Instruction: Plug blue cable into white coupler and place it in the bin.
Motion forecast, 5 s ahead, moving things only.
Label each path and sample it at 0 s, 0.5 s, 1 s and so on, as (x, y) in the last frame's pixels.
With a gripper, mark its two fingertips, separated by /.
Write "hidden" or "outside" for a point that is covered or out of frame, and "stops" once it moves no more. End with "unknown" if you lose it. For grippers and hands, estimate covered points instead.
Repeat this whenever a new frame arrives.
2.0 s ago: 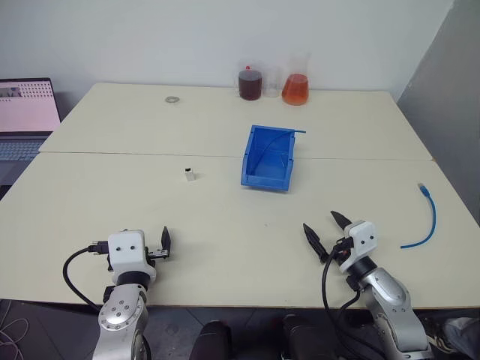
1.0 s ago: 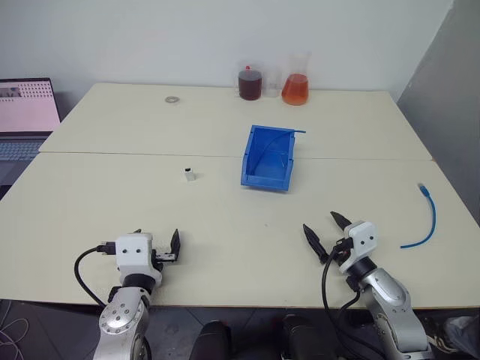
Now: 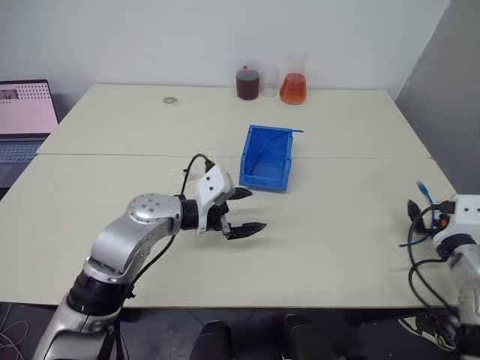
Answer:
blue ethernet cable: (433, 220) (433, 220) (410, 225) (381, 232) (287, 236) (274, 239) (271, 239) (271, 238) (275, 228) (294, 201) (293, 209)
left gripper: (253, 193)/(267, 224) (257, 197)/(269, 229) (247, 208)/(257, 241) (233, 222)/(241, 256) (187, 228)/(200, 257) (188, 226)/(201, 255) (207, 223)/(217, 252) (213, 233)/(218, 250) (220, 235)/(222, 239) (238, 216)/(240, 221) (240, 223)/(242, 229)
right gripper: (409, 199)/(443, 197) (419, 208)/(445, 211) (393, 214)/(400, 213) (355, 221)/(357, 218) (263, 232)/(263, 227) (251, 240)/(251, 219) (262, 254)/(260, 218) (262, 257)/(262, 219) (263, 261)/(265, 222) (263, 274)/(265, 236) (257, 252)/(263, 223)

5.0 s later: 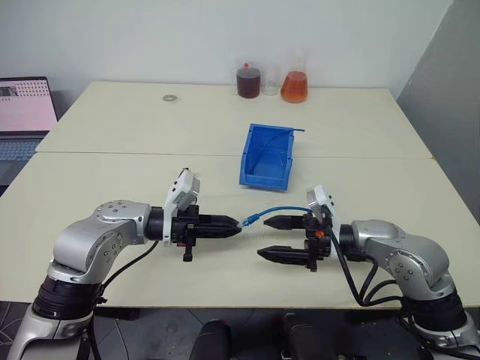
blue ethernet cable: (293, 209) (290, 209) (290, 209) (291, 213) (296, 212) (311, 209) (311, 209) (311, 209) (311, 209) (311, 209) (312, 213)
left gripper: (240, 223)/(242, 229) (239, 227)/(241, 232) (240, 227)/(242, 234) (240, 231)/(242, 241) (232, 225)/(238, 245) (199, 203)/(221, 221) (176, 188)/(209, 192) (169, 180)/(204, 177) (172, 178)/(201, 174) (179, 176)/(193, 175) (193, 194)/(201, 197)
right gripper: (257, 252)/(263, 223) (243, 245)/(251, 216) (244, 234)/(247, 220) (246, 234)/(247, 226) (250, 232)/(252, 224) (265, 225)/(267, 219) (266, 225)/(268, 218) (266, 225)/(269, 218) (266, 225)/(269, 218) (266, 225)/(269, 218) (267, 229)/(270, 222)

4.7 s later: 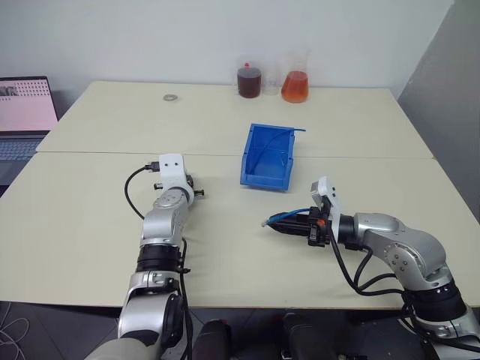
blue ethernet cable: (311, 209) (313, 216) (315, 222) (301, 219) (290, 218) (283, 216) (284, 208) (286, 203) (283, 208) (281, 214) (278, 208)
left gripper: (179, 177)/(189, 176) (203, 206)/(209, 211) (227, 234)/(229, 245) (238, 246)/(239, 259) stops
right gripper: (266, 225)/(269, 218) (268, 232)/(270, 225) (269, 239)/(272, 232) (257, 240)/(260, 233) (248, 245)/(251, 238) (243, 248)/(245, 241) (243, 243)/(246, 236) (245, 243)/(247, 235) (245, 248)/(248, 240) (246, 253)/(248, 245) (244, 247)/(246, 239)

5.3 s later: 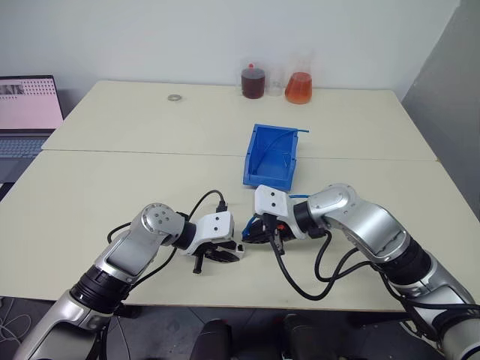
blue ethernet cable: (276, 202) (271, 209) (271, 209) (273, 209) (272, 210) (270, 211) (268, 212) (264, 213) (263, 214) (269, 211) (276, 208)
right gripper: (241, 241)/(244, 233) (238, 249)/(240, 241) (238, 249)/(240, 241) (238, 249)/(241, 241) (238, 249)/(240, 242) (236, 251)/(239, 243) (235, 252)/(238, 245) (234, 254)/(237, 246) (233, 256)/(235, 248) (236, 259)/(238, 245) (238, 263)/(241, 242)

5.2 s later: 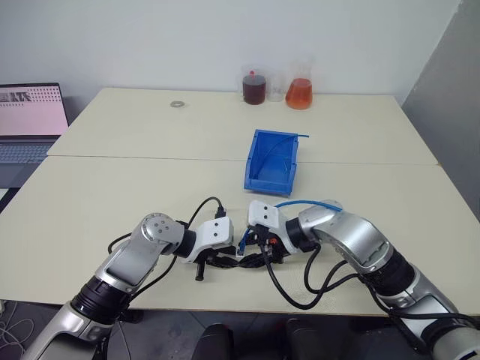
blue ethernet cable: (279, 206) (281, 206) (280, 205) (275, 205) (271, 208) (270, 211) (287, 200) (318, 154) (309, 120) (287, 138) (289, 146)
white coupler: (239, 256) (239, 257) (239, 257) (237, 258) (236, 260) (235, 262) (243, 248) (258, 192) (260, 153) (265, 173) (269, 173)
left gripper: (239, 252)/(240, 264) (239, 252)/(241, 264) (239, 252)/(241, 265) (238, 253)/(240, 265) (236, 254)/(239, 266) (235, 255)/(238, 268) (223, 238)/(232, 256) (209, 189)/(227, 215) (217, 154)/(237, 179) (216, 160)/(237, 184) (208, 167)/(229, 190)
right gripper: (239, 265)/(242, 241) (236, 257)/(239, 243) (235, 252)/(237, 245) (233, 253)/(235, 246) (231, 254)/(233, 247) (230, 256)/(232, 249) (239, 241)/(241, 235) (257, 183)/(259, 178) (267, 135)/(272, 128) (287, 152)/(298, 137) (307, 166)/(324, 145)

